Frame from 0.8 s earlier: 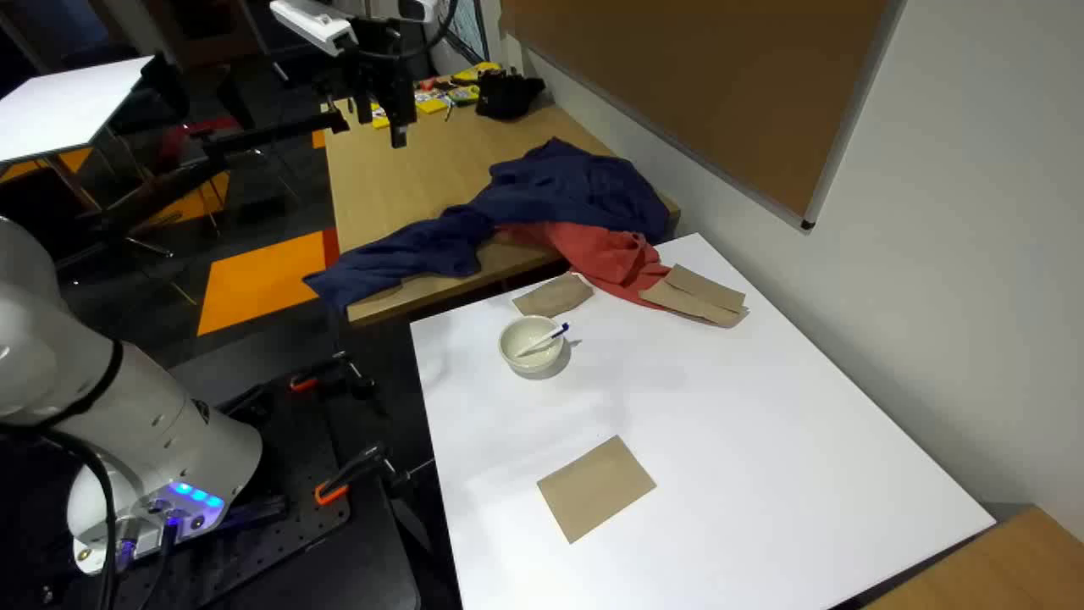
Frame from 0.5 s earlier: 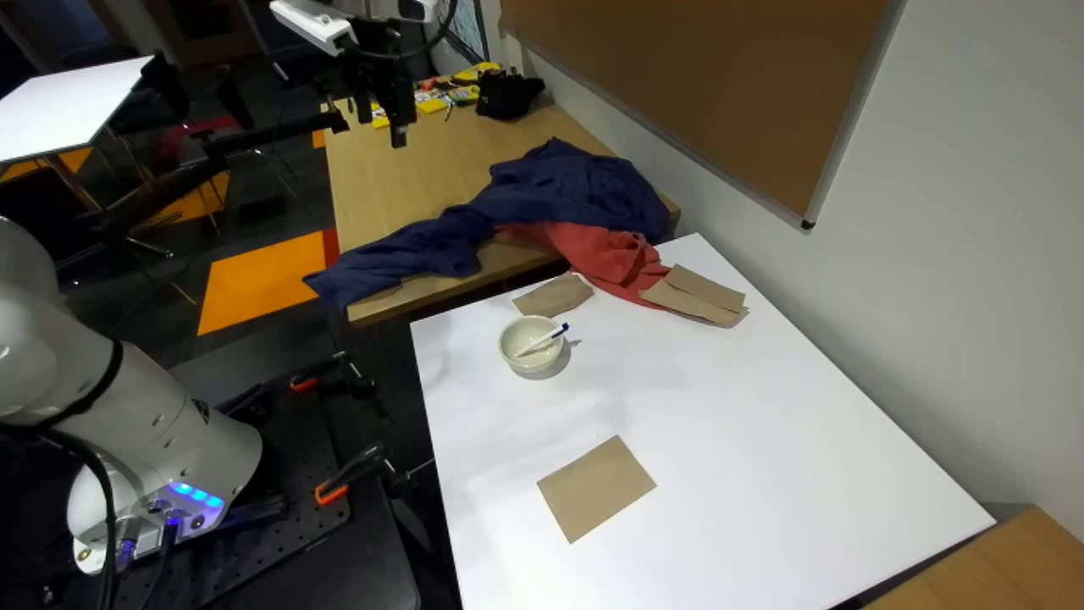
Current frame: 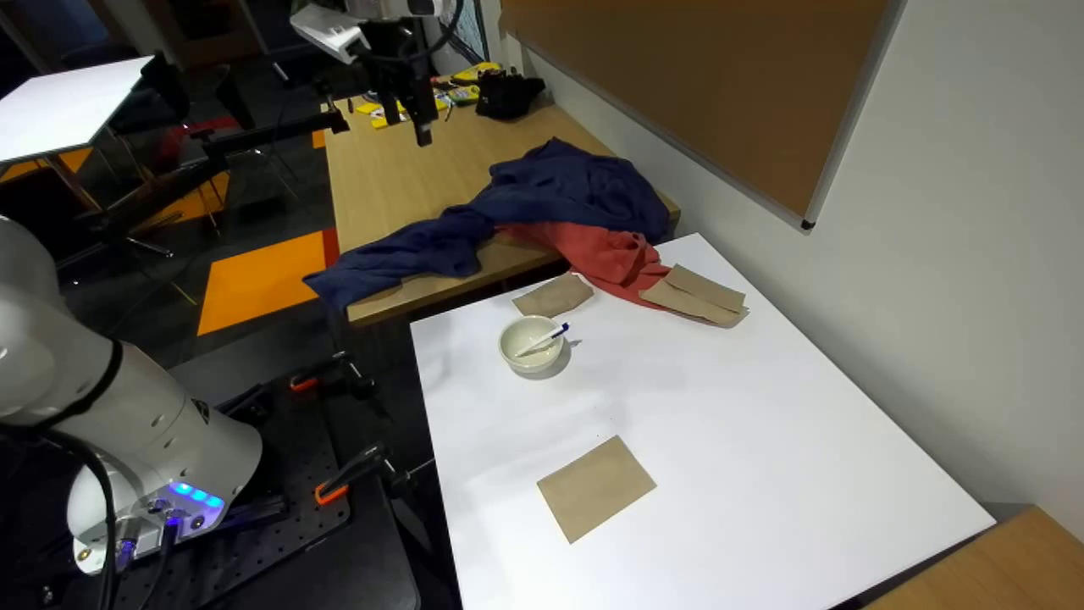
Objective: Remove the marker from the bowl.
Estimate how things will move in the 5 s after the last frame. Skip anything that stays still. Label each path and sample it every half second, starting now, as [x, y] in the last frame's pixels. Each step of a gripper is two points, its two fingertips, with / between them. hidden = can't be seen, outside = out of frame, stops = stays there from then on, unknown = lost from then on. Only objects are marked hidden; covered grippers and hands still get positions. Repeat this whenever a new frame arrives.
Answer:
gripper: [426, 143]/[396, 124] [469, 163]/[449, 142] [493, 212]/[484, 183] [514, 269]/[510, 235] [514, 310]/[511, 277] [510, 313]/[506, 281] [510, 327]/[507, 294] [517, 341]/[512, 308] [521, 344]/[516, 315] [528, 342]/[525, 324] [537, 348]/[534, 332]

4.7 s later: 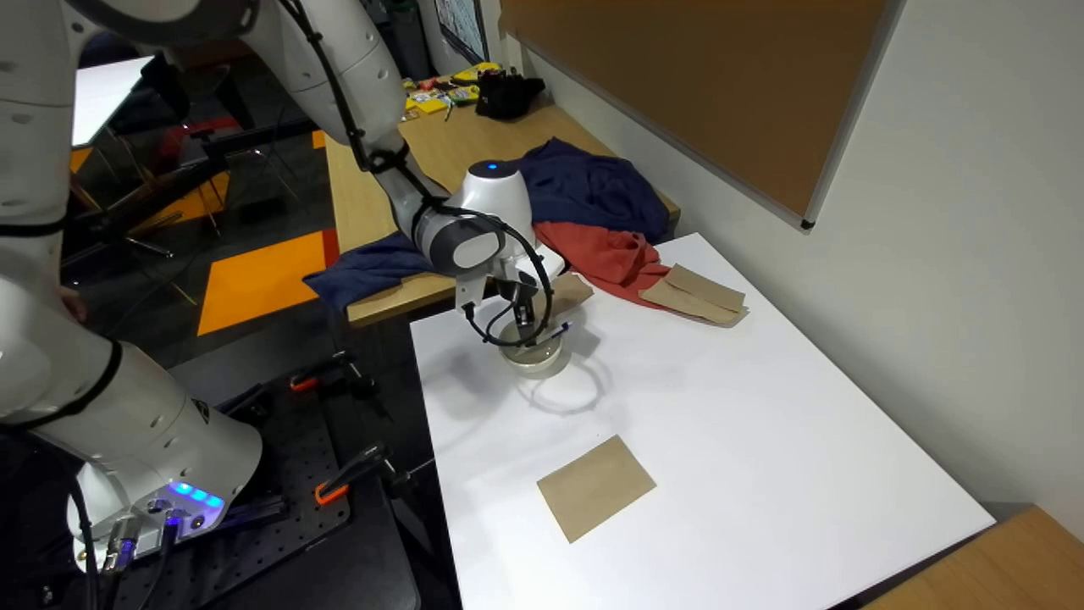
white marker with blue cap: [542, 341] [543, 341] [544, 342] [542, 316] [557, 299] [575, 322] [569, 359] [563, 379] [567, 391] [572, 395] [576, 398]
gripper: [532, 344]/[529, 326] [538, 350]/[536, 337] [540, 346]/[540, 342] [537, 322]/[536, 318] [549, 302]/[549, 298] [571, 326]/[571, 322] [564, 364]/[565, 359] [555, 385]/[556, 380] [559, 398]/[560, 391] [564, 404]/[565, 375] [566, 404]/[566, 366]

